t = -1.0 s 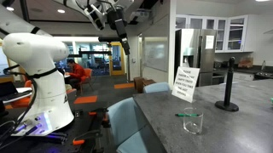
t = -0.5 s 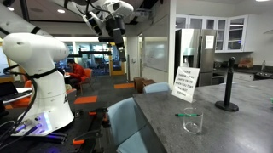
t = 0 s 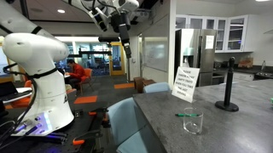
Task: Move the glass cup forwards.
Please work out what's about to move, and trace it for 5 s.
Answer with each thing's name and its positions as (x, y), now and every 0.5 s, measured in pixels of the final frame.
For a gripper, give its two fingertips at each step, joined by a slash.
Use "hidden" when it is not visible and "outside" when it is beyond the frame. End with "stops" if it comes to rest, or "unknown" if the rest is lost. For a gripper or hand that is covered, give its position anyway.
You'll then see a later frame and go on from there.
clear glass cup: (193, 121) (193, 121) (193, 121) (193, 121) (193, 121) (193, 121) (201, 117) (209, 113) (221, 113) (219, 112) (218, 116)
gripper: (130, 54)/(130, 58) (158, 70)/(156, 69) (186, 97)/(182, 90) (194, 112)/(190, 103) (192, 121)/(189, 111) (192, 122)/(190, 118) (195, 119)/(194, 118) (211, 111)/(211, 111) (224, 111)/(224, 111) (222, 111)/(222, 110) (224, 115)/(223, 115)

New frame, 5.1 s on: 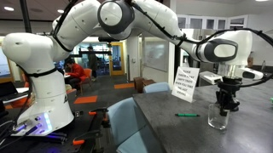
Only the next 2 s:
clear glass cup: (218, 116) (217, 117) (215, 117) (213, 117) (212, 117)
gripper: (224, 116)/(223, 115) (223, 116)/(222, 115) (219, 115)/(219, 114) (221, 116)/(216, 112) (227, 101)/(213, 94)

